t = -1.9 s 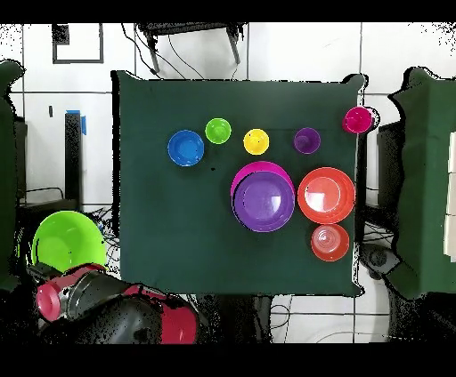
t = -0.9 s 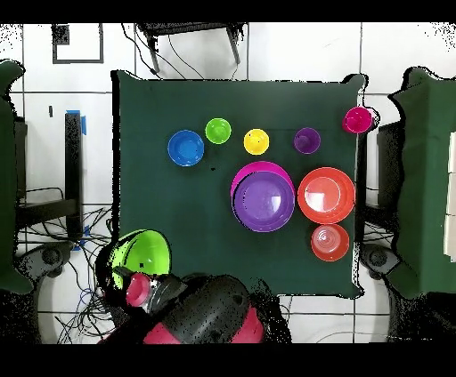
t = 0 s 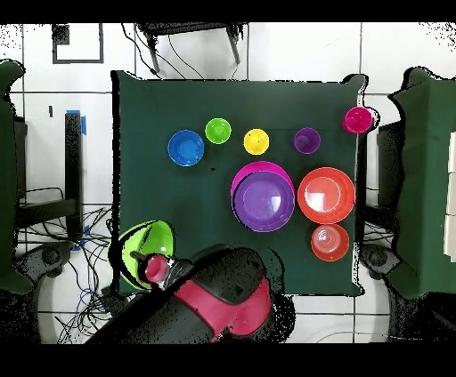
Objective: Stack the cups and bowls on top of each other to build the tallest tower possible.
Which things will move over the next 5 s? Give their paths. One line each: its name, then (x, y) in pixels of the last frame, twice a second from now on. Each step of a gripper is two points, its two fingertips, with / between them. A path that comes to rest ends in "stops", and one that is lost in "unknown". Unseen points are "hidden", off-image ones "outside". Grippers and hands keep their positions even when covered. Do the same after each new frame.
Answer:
green bowl: (148, 254) (157, 250) (164, 248) (177, 241) (190, 225) (170, 195) (176, 213) stops
robot gripper: (131, 255)/(134, 252) (144, 250)/(147, 247) (152, 247)/(155, 244) (166, 240)/(169, 237) (174, 236)/(186, 228) (180, 231)/(194, 224) (186, 228)/(201, 223) (174, 230)/(189, 225) (170, 221)/(184, 216) (173, 222)/(187, 215) (174, 220)/(188, 213)

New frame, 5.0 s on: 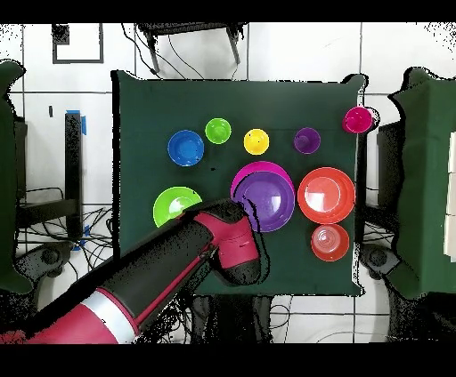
green bowl: (179, 212) (179, 212) (179, 212) (179, 212) (179, 212) (184, 211) (193, 213) (199, 216) stops
robot gripper: (174, 220)/(188, 213) (172, 216)/(186, 209) (169, 215)/(183, 208) (170, 215)/(184, 208) (175, 216)/(190, 209) (185, 219)/(199, 212) (195, 224)/(209, 217) (199, 228)/(214, 221) (195, 228)/(209, 221) (190, 221)/(204, 216) (200, 218)/(213, 220)

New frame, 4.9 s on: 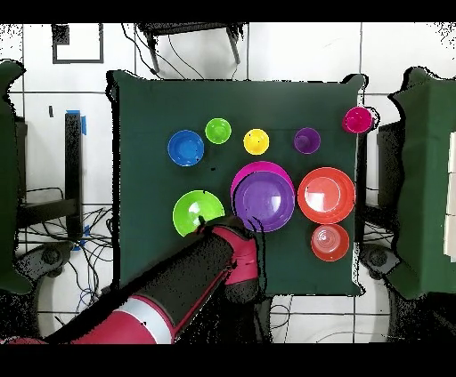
green bowl: (199, 216) (199, 216) (199, 216) (199, 216) (199, 216) (199, 216) (199, 218) (199, 219) (200, 215) (196, 208) (183, 202)
robot gripper: (199, 218)/(213, 219) (204, 222)/(217, 225) (206, 225)/(218, 230) (211, 227)/(222, 233) (212, 231)/(223, 237) (210, 232)/(221, 238) (212, 235)/(218, 238) (213, 235)/(217, 237) (212, 233)/(216, 235) (208, 226)/(212, 228) (197, 220)/(200, 222)

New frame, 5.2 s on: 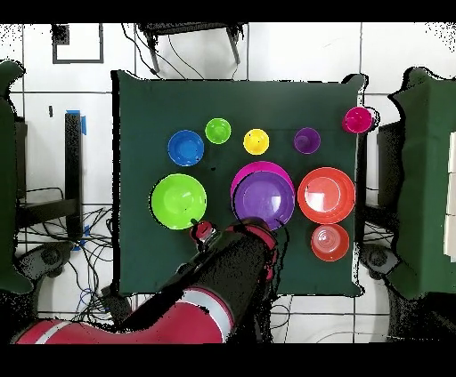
green bowl: (179, 201) (167, 198) (163, 198) (165, 200) (177, 196) (207, 192) (239, 186) (244, 186) (264, 189) (283, 195) (293, 196)
robot gripper: (192, 219)/(196, 221) (182, 216)/(185, 218) (182, 216)/(186, 217) (189, 215)/(192, 215) (202, 207)/(206, 208) (224, 203)/(229, 205) (251, 201)/(256, 203) (259, 202)/(264, 205) (273, 206)/(278, 209) (288, 212)/(293, 216) (297, 215)/(302, 219)

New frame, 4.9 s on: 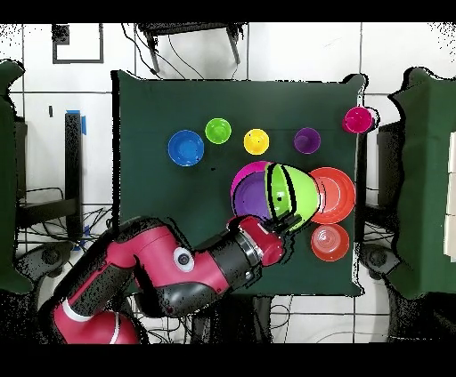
green bowl: (291, 196) (302, 195) (314, 201) (324, 206) (315, 193) (302, 179) (295, 173) (297, 175) (300, 180) (298, 179) (292, 175)
robot gripper: (295, 214)/(300, 218) (304, 217)/(309, 221) (315, 224)/(320, 229) (324, 231)/(329, 236) (312, 218)/(316, 224) (299, 206)/(304, 211) (293, 200)/(298, 206) (294, 202)/(298, 208) (295, 208)/(299, 214) (291, 208)/(295, 213) (283, 204)/(286, 209)

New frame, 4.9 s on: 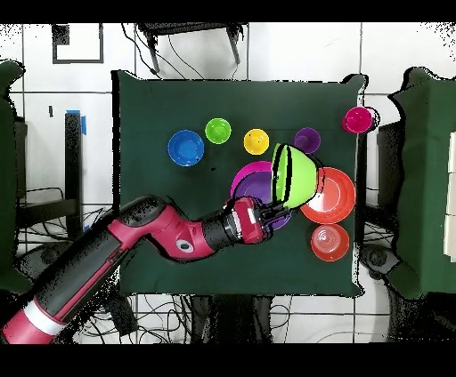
green bowl: (294, 176) (288, 175) (287, 177) (290, 180) (291, 181) (291, 182) (288, 184) (287, 187) (287, 190) (287, 192) (287, 195)
robot gripper: (284, 204)/(288, 210) (278, 201)/(281, 207) (276, 202)/(278, 207) (278, 205)/(280, 210) (278, 206)/(281, 211) (278, 206)/(281, 211) (276, 208)/(278, 213) (273, 211)/(276, 216) (271, 214)/(274, 219) (271, 216)/(273, 221) (270, 219)/(273, 224)

